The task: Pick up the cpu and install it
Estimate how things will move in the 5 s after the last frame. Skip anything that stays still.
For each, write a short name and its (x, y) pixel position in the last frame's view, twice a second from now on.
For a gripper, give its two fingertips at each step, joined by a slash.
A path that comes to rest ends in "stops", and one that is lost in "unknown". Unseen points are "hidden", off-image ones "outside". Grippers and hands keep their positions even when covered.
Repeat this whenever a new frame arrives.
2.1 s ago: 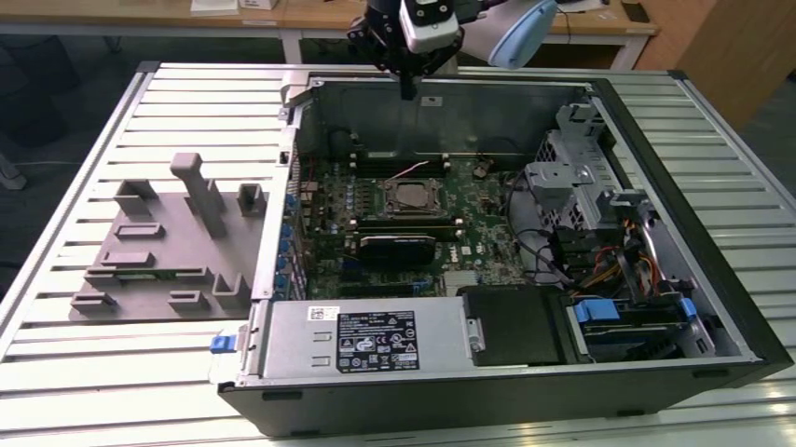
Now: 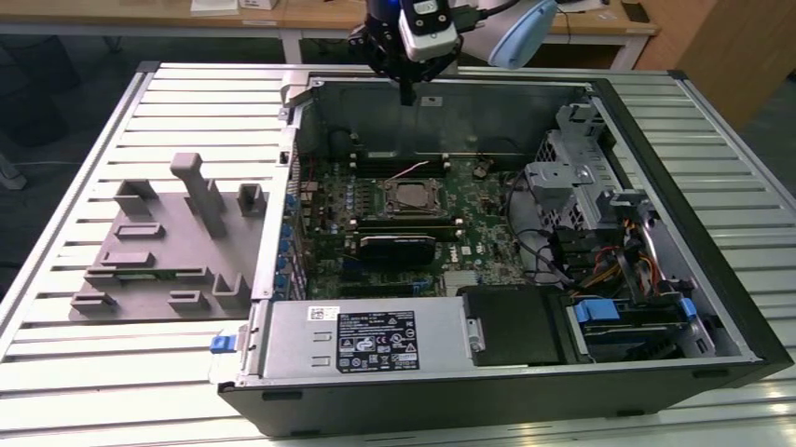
gripper: (409, 101)/(409, 101) (409, 103)/(409, 103) (409, 106)/(408, 106) (409, 109)/(408, 109) (408, 112)/(408, 112) (408, 114)/(408, 114) (408, 116)/(408, 116) (408, 117)/(407, 117) stops

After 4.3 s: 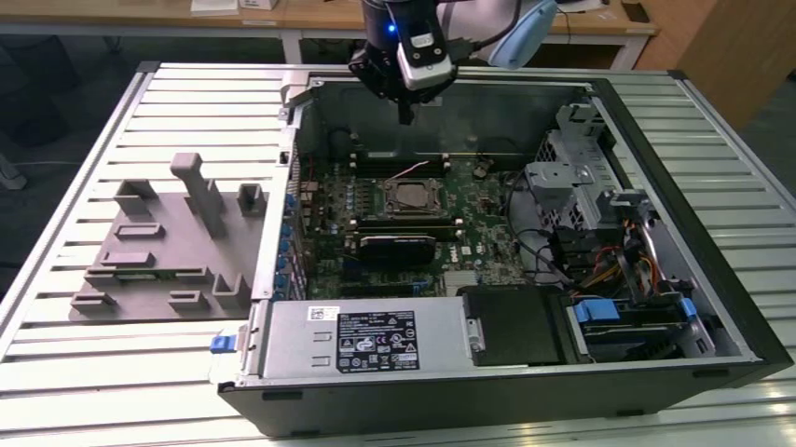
gripper: (408, 120)/(407, 120) (408, 122)/(407, 122) (407, 124)/(407, 124) (407, 125)/(407, 125) (407, 127)/(407, 127) (407, 129)/(407, 129) (407, 131)/(406, 131) (407, 132)/(406, 132) stops

